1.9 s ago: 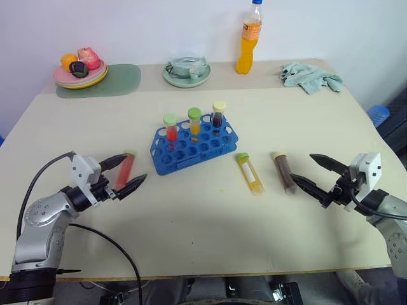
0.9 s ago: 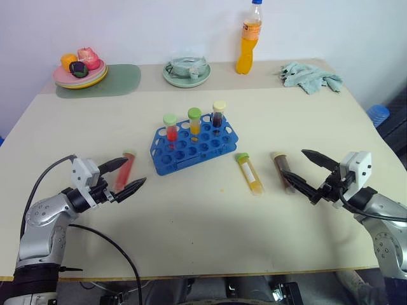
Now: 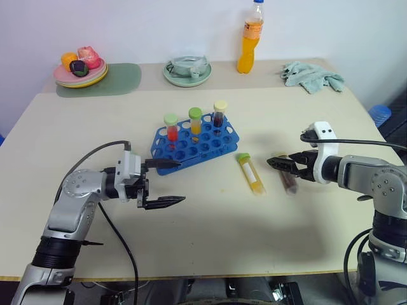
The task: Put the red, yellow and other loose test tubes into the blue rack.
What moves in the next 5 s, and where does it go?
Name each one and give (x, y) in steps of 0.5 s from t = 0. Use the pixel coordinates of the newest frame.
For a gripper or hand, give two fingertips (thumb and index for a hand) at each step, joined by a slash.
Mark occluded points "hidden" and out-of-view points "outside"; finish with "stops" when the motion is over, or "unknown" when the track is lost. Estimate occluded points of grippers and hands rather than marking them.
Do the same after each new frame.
brown test tube with cream cap: (286, 173) (282, 173) (280, 172) (272, 149) (235, 118) (223, 118) (222, 120) (219, 123) (222, 128) stops
yellow test tube with green cap and white label: (251, 173) (250, 173) (250, 173) (249, 173) (249, 173) (243, 173) (241, 173) (240, 173) (241, 171) stops
left gripper: (182, 164)/(186, 198) (191, 164)/(195, 197) (199, 159)/(204, 193) (204, 157)/(210, 192) (187, 156)/(198, 186) (175, 162)/(189, 189) (171, 166)/(185, 193) (170, 165)/(185, 192) (164, 147)/(183, 172) (169, 147)/(187, 172) (177, 152)/(193, 178)
right gripper: (288, 156)/(266, 161) (288, 163)/(268, 168) (282, 166)/(272, 172) (272, 144)/(263, 152) (239, 111)/(226, 116) (228, 111)/(214, 114) (228, 113)/(214, 116) (227, 113)/(211, 120) (236, 100)/(213, 115) (248, 116)/(226, 133) (261, 139)/(241, 158)

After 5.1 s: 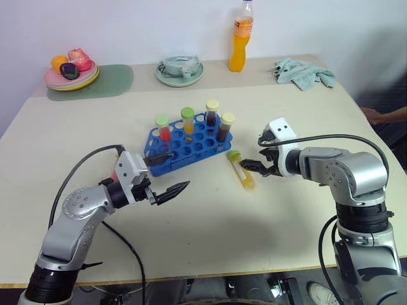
yellow test tube with green cap and white label: (242, 170) (237, 172) (230, 174) (242, 168) (212, 123) (199, 123) (193, 128) (194, 129) (195, 130) (197, 131) (199, 139)
left gripper: (174, 154)/(190, 181) (167, 165)/(182, 193) (169, 165)/(184, 192) (165, 159)/(182, 186) (144, 155)/(163, 176) (122, 152)/(145, 169) (103, 147)/(130, 163) (103, 146)/(130, 162) (103, 144)/(131, 160) (107, 142)/(134, 158) (107, 139)/(134, 153)
right gripper: (259, 151)/(239, 163) (244, 163)/(225, 172) (241, 160)/(223, 170) (239, 160)/(230, 166) (217, 111)/(201, 120) (204, 112)/(188, 118) (198, 118)/(183, 121) (199, 118)/(185, 123) (200, 119)/(186, 124) (202, 119)/(188, 126) (206, 117)/(187, 131)
human hand: (361, 108)/(364, 114) (360, 103)/(361, 107) (359, 108)/(361, 113) (355, 102)/(355, 105) (357, 107)/(360, 112) (360, 108)/(363, 113) (359, 107)/(361, 112) (360, 108)/(361, 112) (360, 108)/(361, 112) (373, 105)/(368, 100) outside

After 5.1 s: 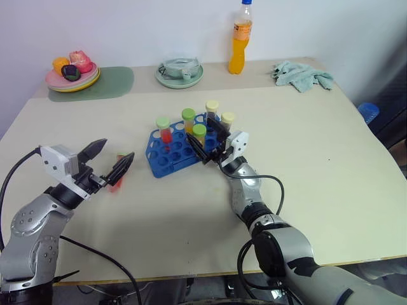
brown test tube with cream cap: (224, 130) (225, 130) (228, 130) (230, 130) (230, 130) (230, 130) (234, 131) stops
yellow test tube with green cap and white label: (199, 140) (200, 140) (203, 140) (204, 140) (204, 140) (205, 140) stops
red test tube with light green cap: (118, 172) (120, 172) (122, 171) (123, 167) (122, 161) (141, 137) (169, 136) (180, 137) (189, 138) (191, 139) (187, 144)
left gripper: (107, 139)/(134, 152) (109, 155)/(125, 153) (125, 160)/(131, 154) (131, 158)/(136, 154) (129, 153)/(133, 148) (138, 123)/(152, 124) (166, 122)/(180, 127) (179, 122)/(192, 129) (189, 124)/(201, 132) (190, 127)/(204, 135) (183, 136)/(202, 142)
right gripper: (207, 117)/(186, 132) (229, 134)/(217, 160) (238, 128)/(231, 161) (235, 122)/(229, 158) (234, 122)/(227, 159) (237, 125)/(228, 161) (256, 138)/(240, 169) (265, 140)/(244, 168) (266, 138)/(245, 165) (267, 140)/(246, 167) (269, 140)/(248, 167)

